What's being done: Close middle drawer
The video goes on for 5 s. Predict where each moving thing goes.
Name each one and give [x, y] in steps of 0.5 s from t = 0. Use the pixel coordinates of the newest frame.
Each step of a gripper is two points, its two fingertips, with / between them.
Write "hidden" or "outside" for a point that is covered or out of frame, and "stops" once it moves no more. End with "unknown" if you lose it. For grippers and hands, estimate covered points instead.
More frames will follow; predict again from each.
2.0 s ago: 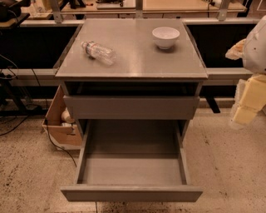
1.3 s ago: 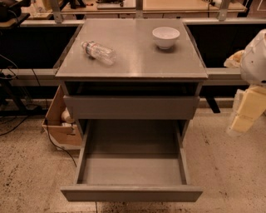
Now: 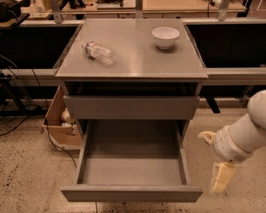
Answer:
grey drawer: [132, 159] [132, 159] [132, 159] [132, 159] [132, 159] [132, 159] [132, 159] [132, 158] [132, 152] [132, 147] [132, 146]
robot gripper: [199, 136]/[215, 192] [198, 146]/[216, 202] [194, 149]/[208, 204] [187, 153]/[196, 206] [178, 155]/[185, 204] [169, 156]/[176, 203] [160, 156]/[168, 201] [152, 164]/[158, 194] [152, 167]/[155, 184] [151, 166]/[152, 175] [149, 166]/[150, 174]

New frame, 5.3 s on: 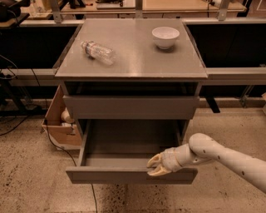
robot gripper: [148, 166]/[148, 173] [144, 153]/[148, 178] [143, 155]/[146, 176] [143, 162]/[144, 170] [140, 156]/[142, 169] [142, 145]/[148, 180] [145, 142]/[152, 186] [150, 147]/[155, 190] [158, 163]/[159, 189] [160, 176]/[160, 185] [159, 181]/[160, 183]

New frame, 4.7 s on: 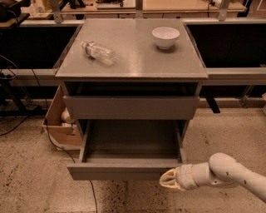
grey drawer: [132, 144] [132, 144] [132, 144] [132, 144] [132, 144] [132, 140] [132, 136] [132, 132] [132, 128] [132, 125] [132, 122]
robot gripper: [160, 181]/[160, 183] [159, 181]/[159, 183] [158, 181]/[158, 183] [156, 180]/[156, 182] [154, 176]/[155, 178] [149, 169]/[149, 171] [143, 163]/[143, 165] [138, 157]/[138, 159] [133, 151]/[133, 154] [128, 147]/[128, 149] [123, 142]/[123, 144]

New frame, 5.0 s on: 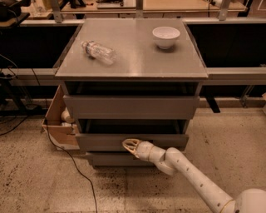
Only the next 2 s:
robot gripper: [123, 142]/[123, 144] [119, 138]/[119, 141] [116, 136]/[115, 138] [122, 142]/[122, 144] [133, 154]/[133, 156]

